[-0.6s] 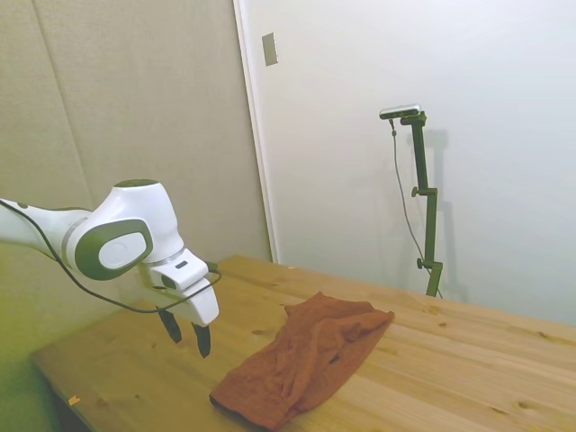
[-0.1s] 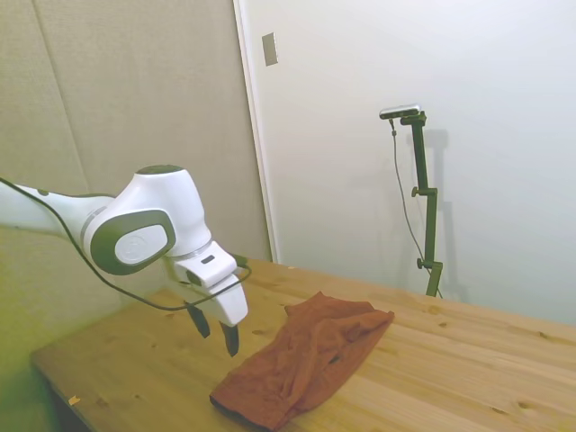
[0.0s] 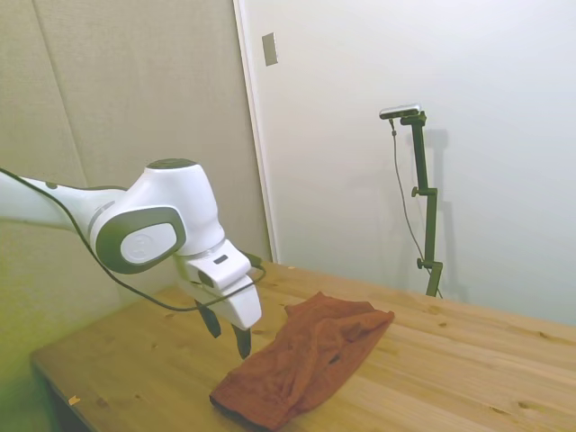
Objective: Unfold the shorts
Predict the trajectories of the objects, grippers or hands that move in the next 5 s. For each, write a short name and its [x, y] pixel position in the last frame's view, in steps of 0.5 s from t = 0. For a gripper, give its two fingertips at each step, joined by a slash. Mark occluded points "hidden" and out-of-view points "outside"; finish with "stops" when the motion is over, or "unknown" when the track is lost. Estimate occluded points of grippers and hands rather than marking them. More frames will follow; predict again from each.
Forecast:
rust-red shorts: [303, 360] [303, 360] [303, 360] [303, 360] [302, 359] [302, 358] [303, 358] [302, 358] [298, 355] [292, 354] [292, 357]
gripper: [245, 354]/[219, 335] [289, 430]/[260, 391] outside/[266, 394] [281, 427]/[253, 385] [276, 421]/[251, 385] [271, 415]/[258, 395] [268, 410]/[265, 405] [271, 377]/[271, 377] [246, 315]/[246, 315] [229, 315]/[229, 315] [207, 315]/[203, 313]

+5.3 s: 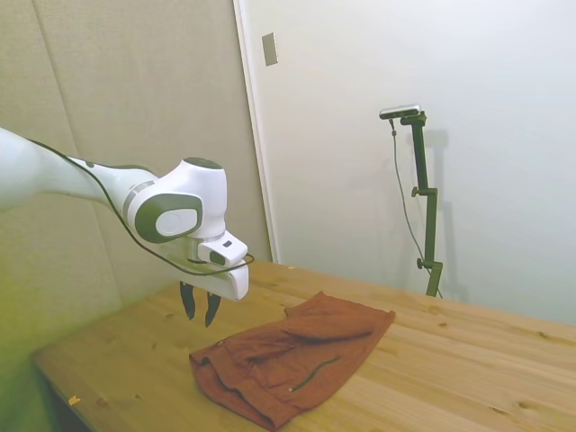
rust-red shorts: [295, 360] [295, 360] [295, 360] [295, 360] [295, 360] [295, 360] [295, 359] [294, 355] [289, 350] stops
gripper: [208, 322]/[196, 317] [286, 304]/[267, 293] [361, 316]/[345, 301] [367, 328]/[355, 314] [368, 335]/[356, 321] [364, 334]/[356, 325] [358, 322]/[356, 320] [327, 281]/[327, 281] [292, 262]/[292, 262] [280, 263]/[280, 263] [277, 270]/[274, 269]

